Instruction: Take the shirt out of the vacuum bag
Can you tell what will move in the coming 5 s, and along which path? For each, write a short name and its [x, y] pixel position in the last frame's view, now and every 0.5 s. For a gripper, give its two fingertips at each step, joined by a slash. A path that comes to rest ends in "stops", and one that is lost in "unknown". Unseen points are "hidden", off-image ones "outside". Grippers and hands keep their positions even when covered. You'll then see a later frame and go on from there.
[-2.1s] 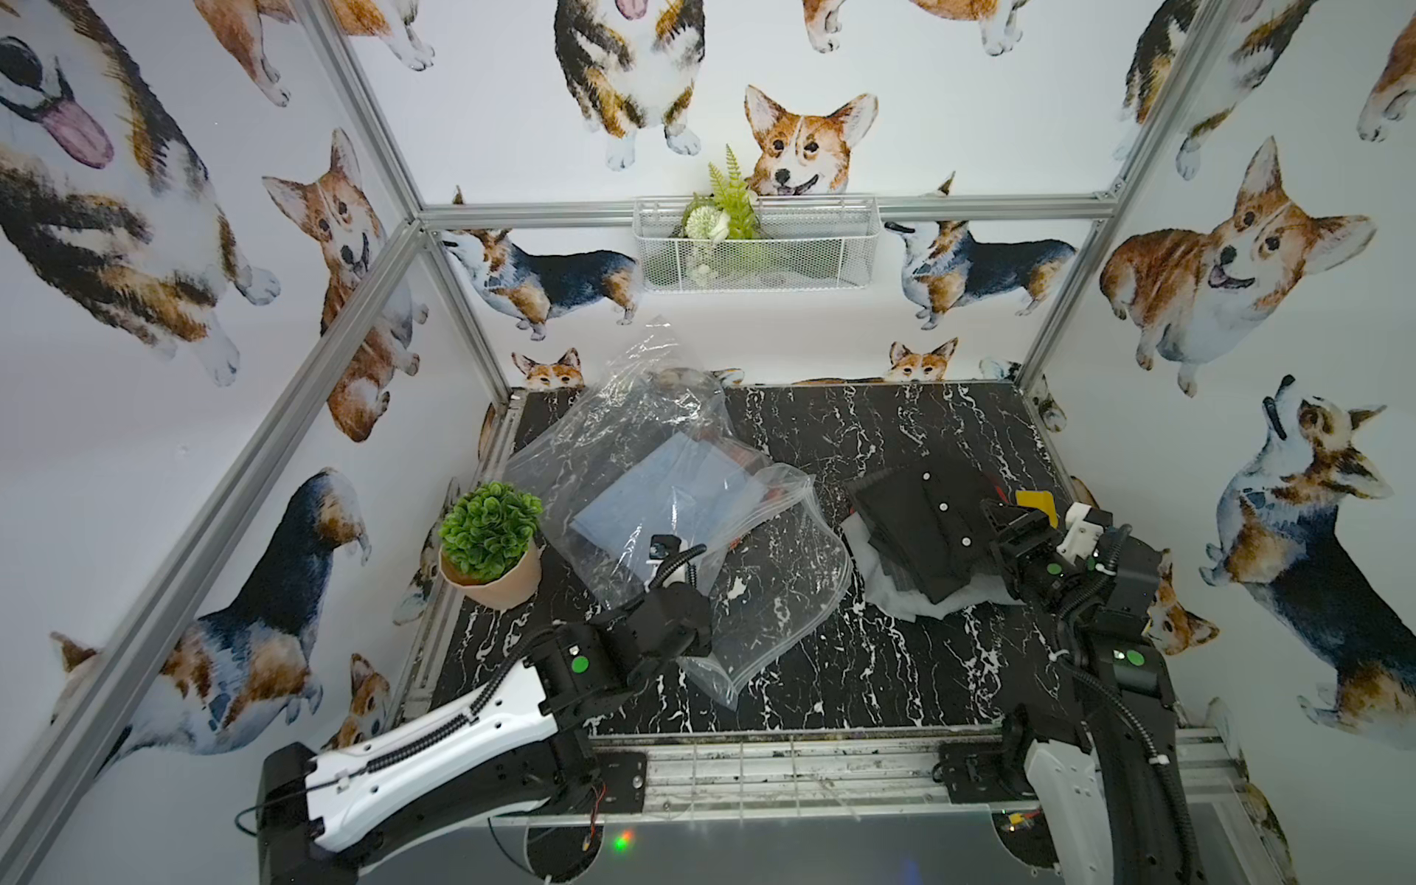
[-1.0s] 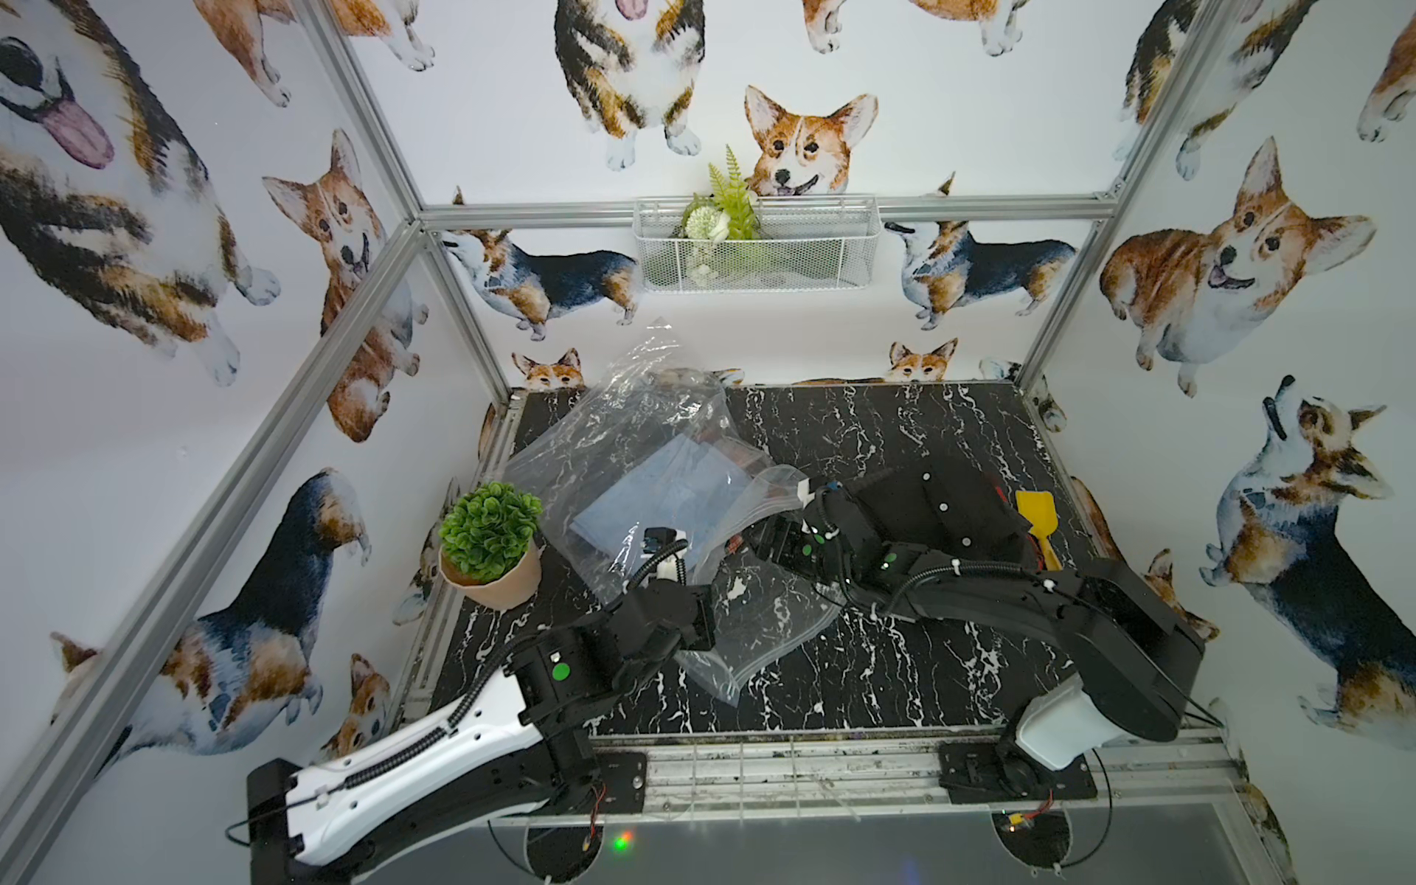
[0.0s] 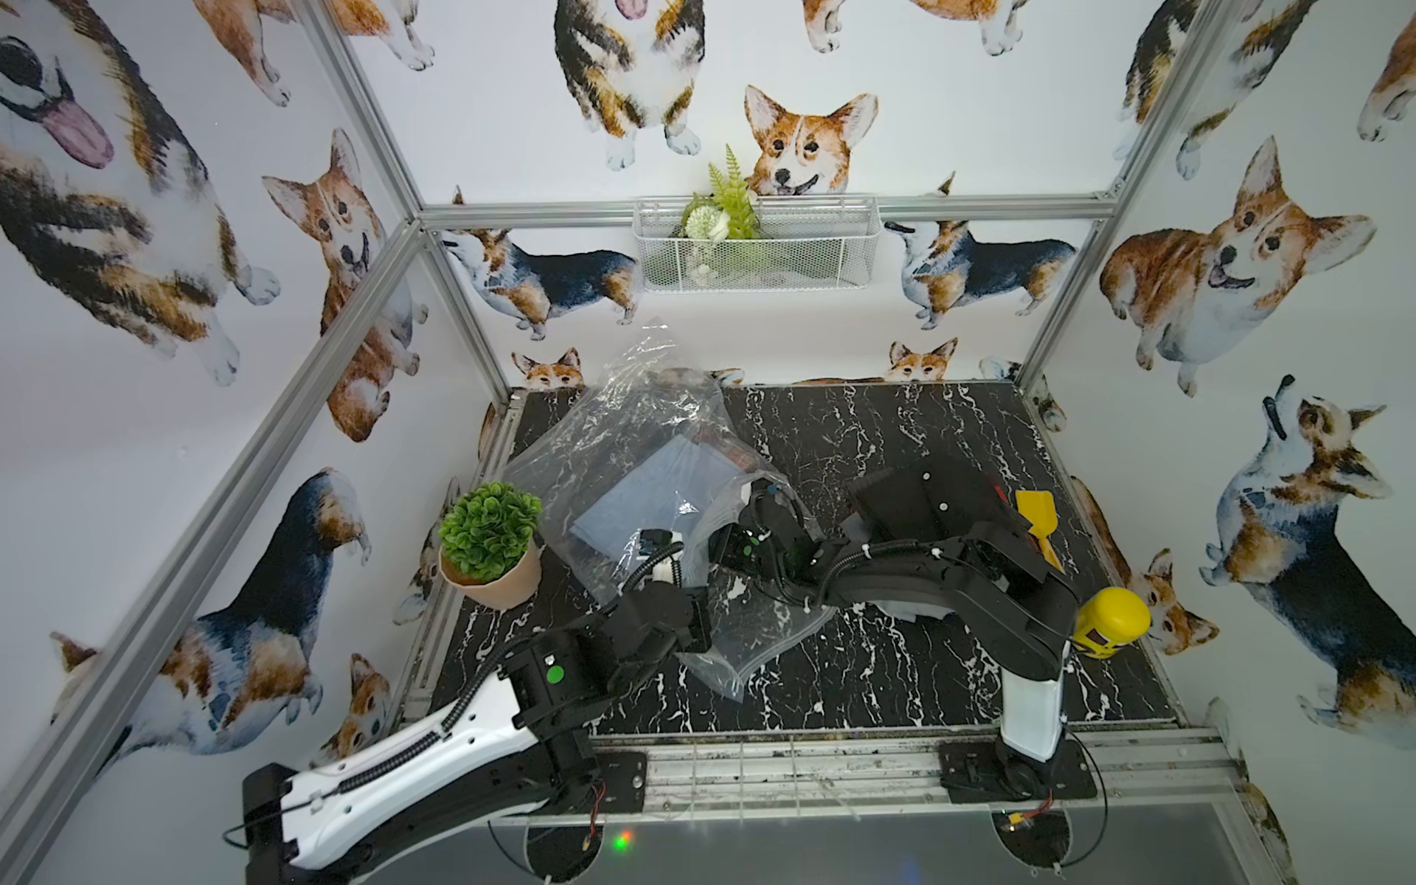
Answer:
light blue shirt: [666, 509] [662, 509] [657, 509] [654, 509] [650, 509] [646, 508] stops
red plaid shirt: [679, 504] [676, 504] [670, 504] [667, 504] [664, 504] [659, 504] stops

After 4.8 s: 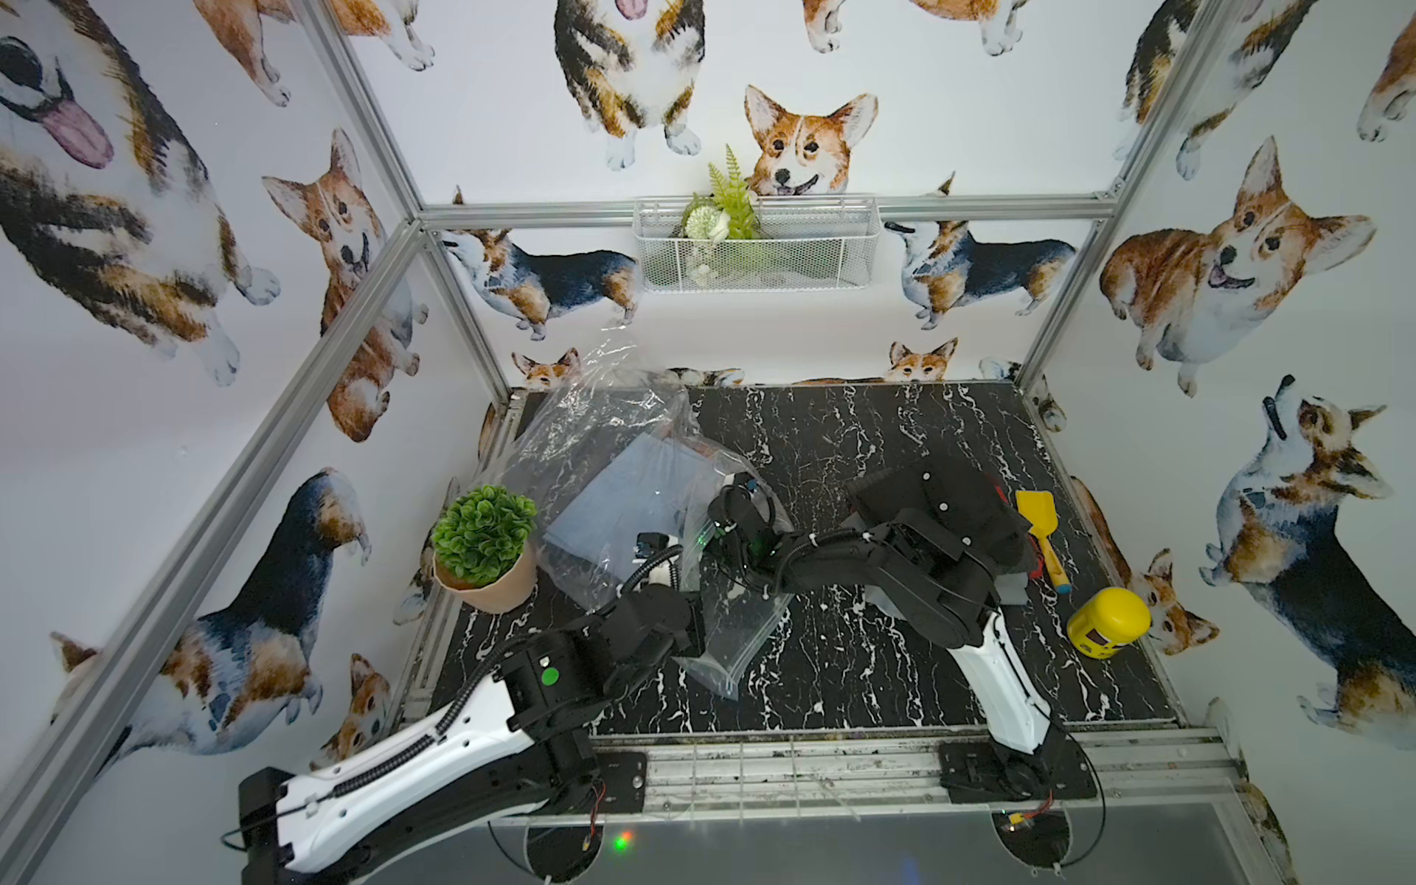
clear plastic vacuum bag: [639, 507] [639, 506] [639, 505] [646, 508] [657, 511] [659, 512] [660, 514] stops
light blue shirt: [635, 507] [633, 507] [636, 508] [655, 513] [684, 524] [714, 543] [756, 556] [842, 536] [928, 478] [928, 447] [923, 439]
red plaid shirt: [648, 502] [646, 502] [647, 502] [658, 502] [673, 502] stops
right gripper: [690, 516]/[686, 544] [685, 517]/[684, 537] [691, 520]/[691, 529] [706, 523]/[706, 532] [719, 531]/[719, 540] [732, 527]/[733, 535] [774, 521]/[777, 530] [865, 490]/[866, 499] [951, 430]/[951, 439] [962, 397]/[962, 406] [965, 391]/[965, 400]

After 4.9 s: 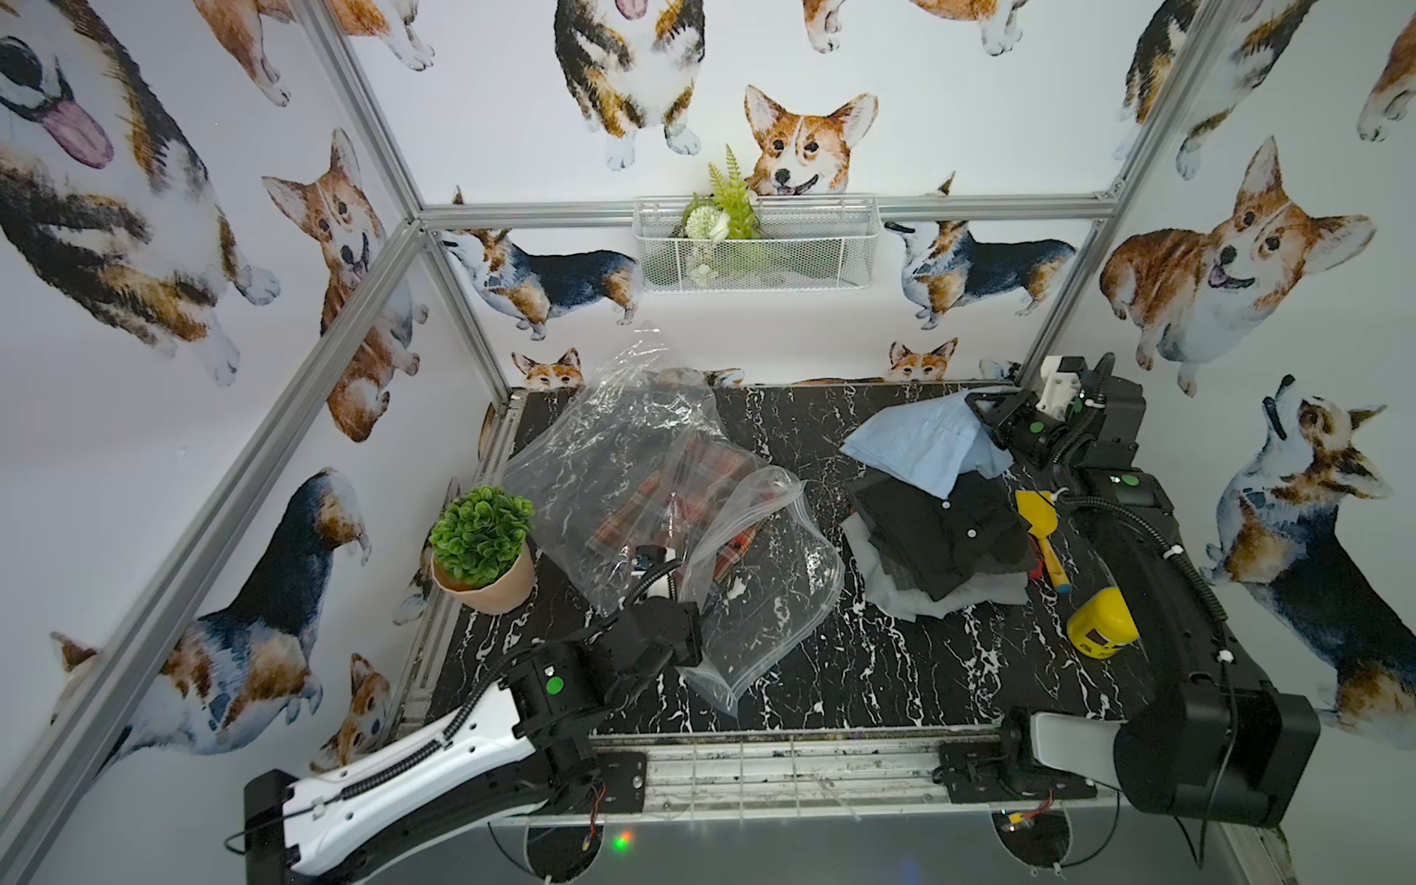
light blue shirt: [925, 442] [916, 442] [919, 504] stops
right gripper: [965, 394]/[965, 403] [963, 408]/[963, 417] [956, 516]/[956, 526] [963, 532]/[961, 551] [951, 517]/[941, 562] [794, 544]/[792, 573] [732, 547]/[730, 573] [723, 549]/[720, 573] [720, 539]/[716, 562] [724, 535]/[722, 550] [729, 533]/[729, 541]

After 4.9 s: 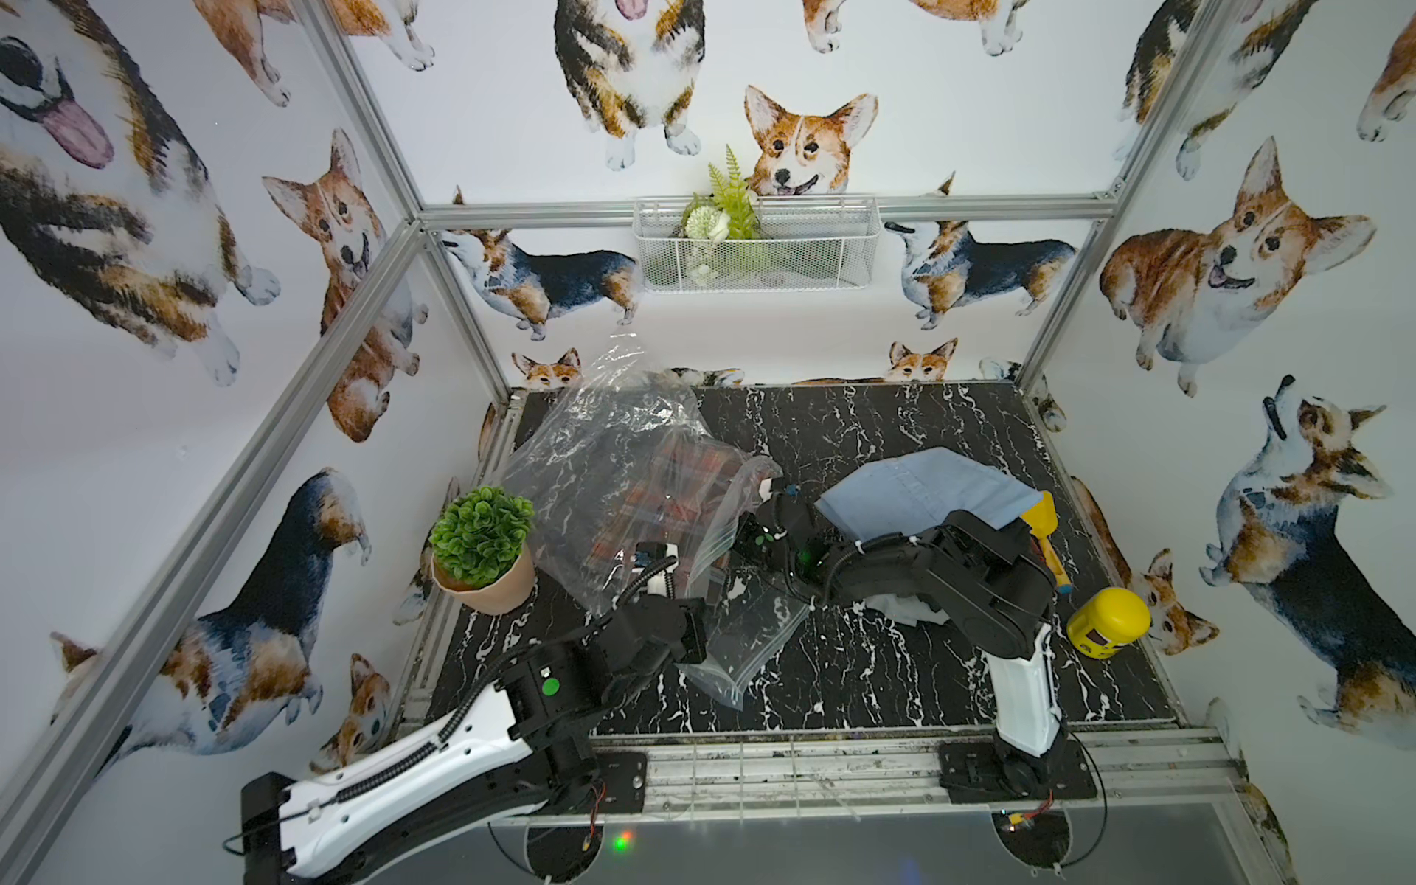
red plaid shirt: [673, 507] [722, 553] [759, 582] [797, 574] [904, 486] [916, 443] [912, 448] [914, 491] stops
left gripper: [664, 577]/[679, 584] [664, 577]/[679, 584] [666, 578]/[682, 584] [666, 580]/[681, 586] [661, 580]/[677, 586] [659, 582]/[675, 589] [662, 582]/[677, 589] [664, 582]/[679, 588] [660, 580]/[677, 587] [648, 574]/[713, 598] [642, 553]/[715, 574]
right gripper: [728, 531]/[728, 540] [735, 543]/[735, 551] [751, 543]/[751, 552] [810, 513]/[812, 522] [933, 415]/[933, 424] [953, 377]/[953, 386] [945, 394]/[945, 403] [952, 498]/[952, 507] [965, 494]/[961, 515] [987, 487]/[976, 540] [995, 489]/[983, 545]

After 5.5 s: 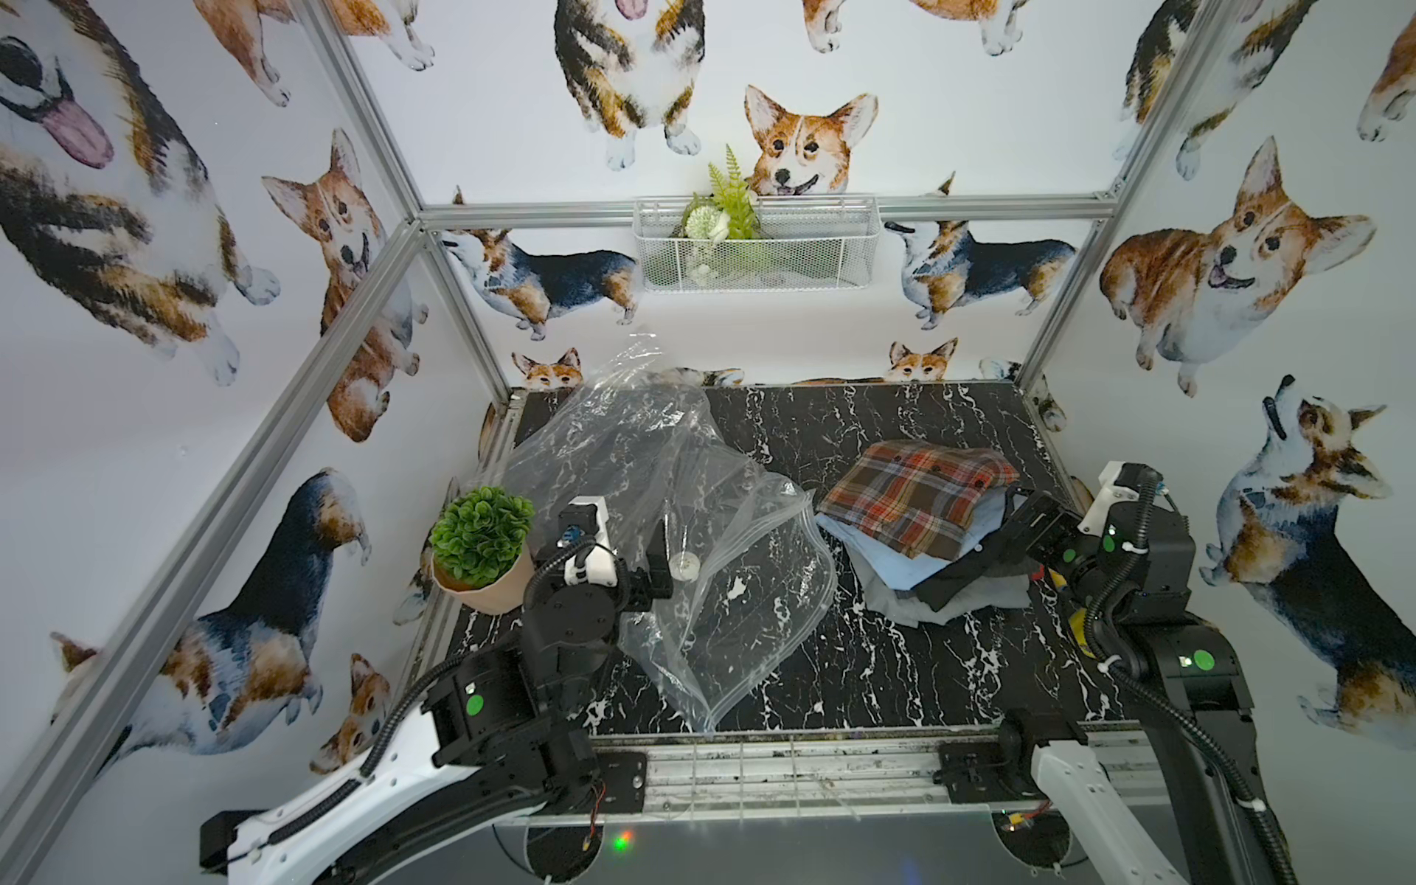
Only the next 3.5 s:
left gripper: [591, 524]/[659, 524] [537, 526]/[604, 518] [546, 523]/[608, 519] [554, 518]/[615, 515] [562, 512]/[622, 511] stops
right gripper: [1011, 493]/[991, 549] [1016, 503]/[1017, 538] [981, 523]/[1030, 503] [964, 519]/[1014, 497] [946, 514]/[998, 491] [936, 509]/[989, 483] [938, 502]/[989, 473] [938, 500]/[989, 469]

